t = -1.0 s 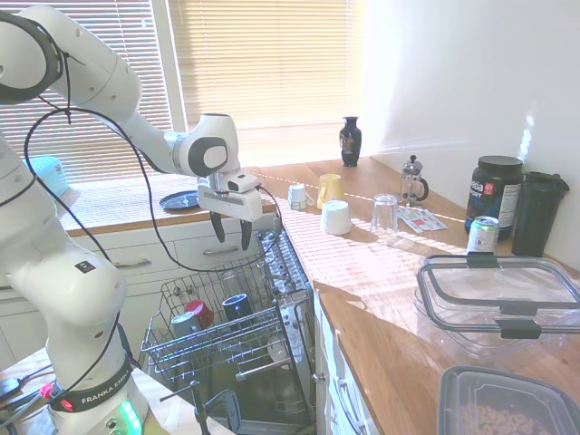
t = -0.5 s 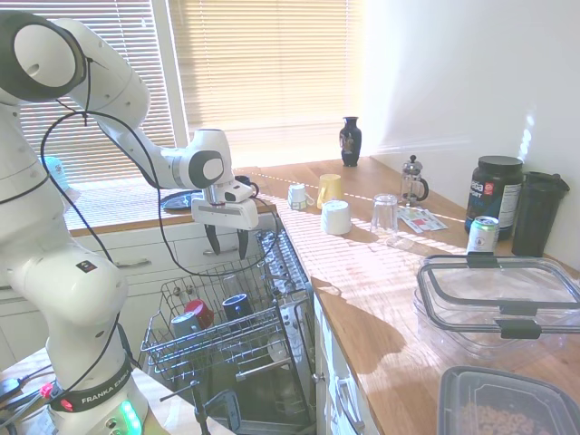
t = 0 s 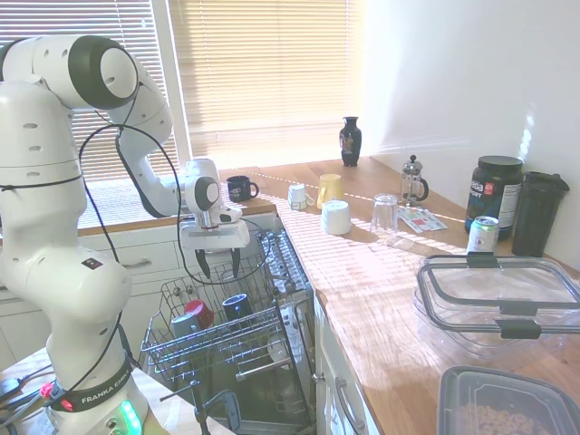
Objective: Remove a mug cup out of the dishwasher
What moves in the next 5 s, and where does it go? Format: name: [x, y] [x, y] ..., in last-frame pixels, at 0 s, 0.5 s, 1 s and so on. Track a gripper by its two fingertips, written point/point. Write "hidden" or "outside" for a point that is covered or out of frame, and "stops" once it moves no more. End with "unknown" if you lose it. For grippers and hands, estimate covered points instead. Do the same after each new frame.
dark blue mug: [238, 311] [238, 311] [238, 311] [238, 311] [238, 311] [238, 311] [238, 310] [238, 310] [237, 309] [224, 290] [211, 272]
gripper: [235, 275]/[211, 275] [238, 288]/[213, 294] [247, 298]/[224, 308] [249, 307]/[227, 319] [255, 312]/[233, 325] [249, 315]/[227, 327] [249, 316]/[231, 326] [246, 319]/[237, 323] [241, 321]/[240, 321] [236, 310]/[235, 311] [213, 282]/[213, 282]

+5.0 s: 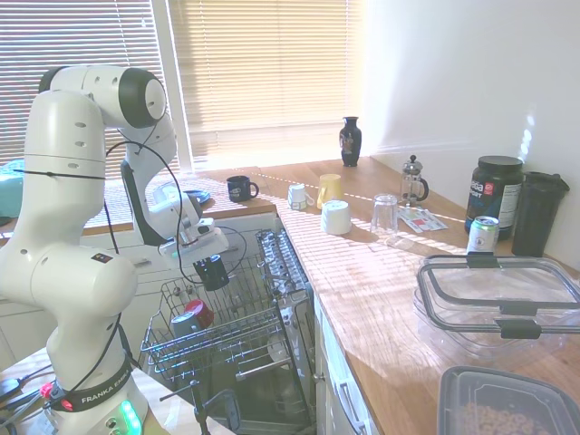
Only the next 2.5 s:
dark blue mug: [211, 272] [226, 225] [256, 196] [282, 193] [297, 200] [309, 206]
gripper: [213, 282]/[213, 282] [219, 232]/[219, 232] [259, 203]/[258, 203] [282, 203]/[282, 203] [304, 208]/[304, 208] [309, 215]/[309, 215]

